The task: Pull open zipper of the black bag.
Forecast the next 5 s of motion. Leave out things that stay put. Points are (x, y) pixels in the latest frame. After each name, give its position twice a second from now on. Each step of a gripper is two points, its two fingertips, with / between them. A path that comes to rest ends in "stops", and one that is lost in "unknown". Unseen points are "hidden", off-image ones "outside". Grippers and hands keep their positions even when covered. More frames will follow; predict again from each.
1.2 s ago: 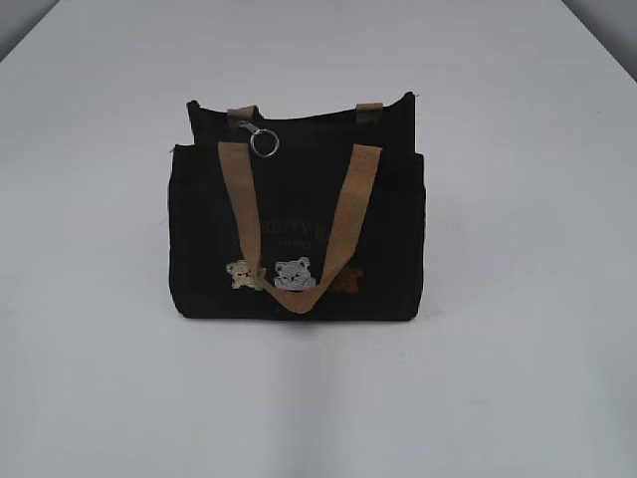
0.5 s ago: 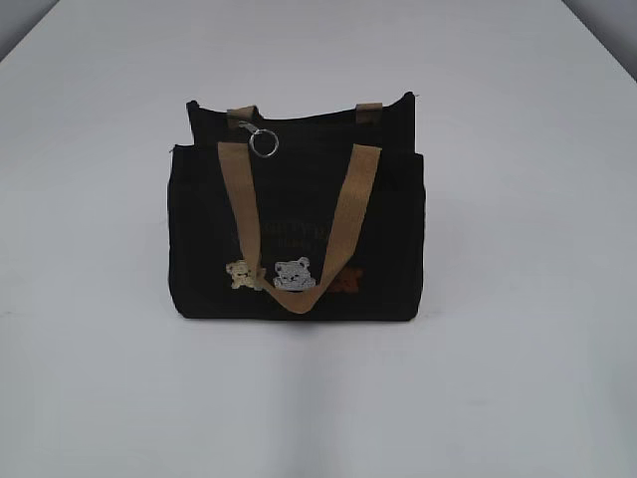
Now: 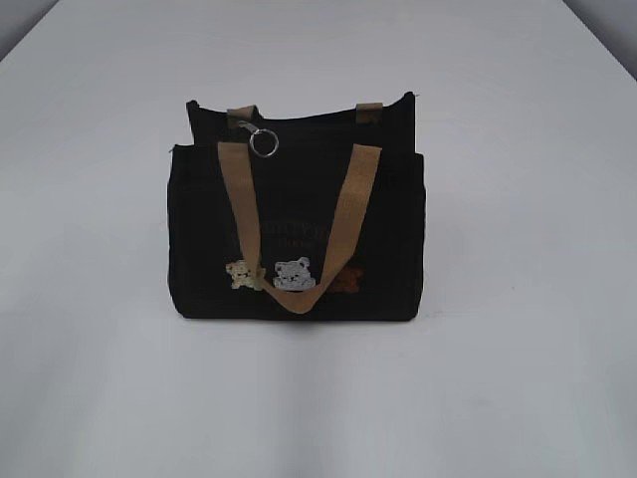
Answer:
robot's left gripper: outside (83, 184)/(108, 210) (160, 194)/(177, 219) (215, 202)/(217, 206) (215, 202)/(217, 206) (215, 202)/(217, 206) (215, 202)/(217, 206) (215, 202)/(217, 206) (214, 202)/(217, 206) (215, 202)/(217, 206) (181, 209)/(204, 222)
robot's right gripper: outside outside outside outside (309, 121)/(325, 96) (256, 146)/(261, 140) (317, 78)/(317, 78) (273, 121)/(300, 88) (264, 122)/(265, 120) (441, 118)/(441, 118) (436, 172)/(472, 165)

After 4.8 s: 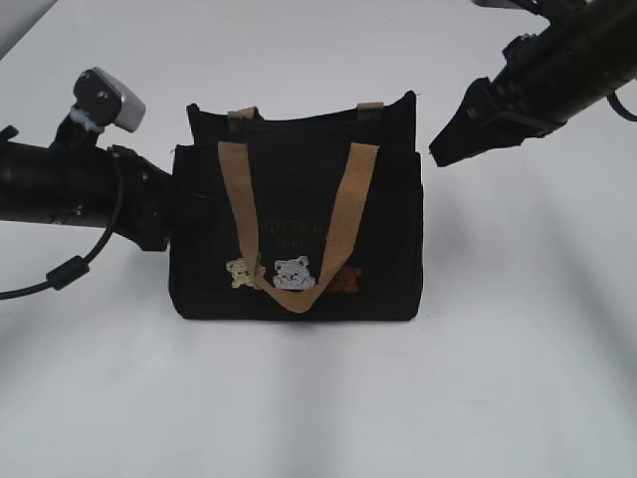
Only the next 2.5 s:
robot's left gripper: (209, 200)/(216, 209) (111, 233)/(136, 235) outside outside stops
robot's right gripper: (437, 155)/(456, 149) (558, 204)/(605, 192) (591, 349)/outside outside stops

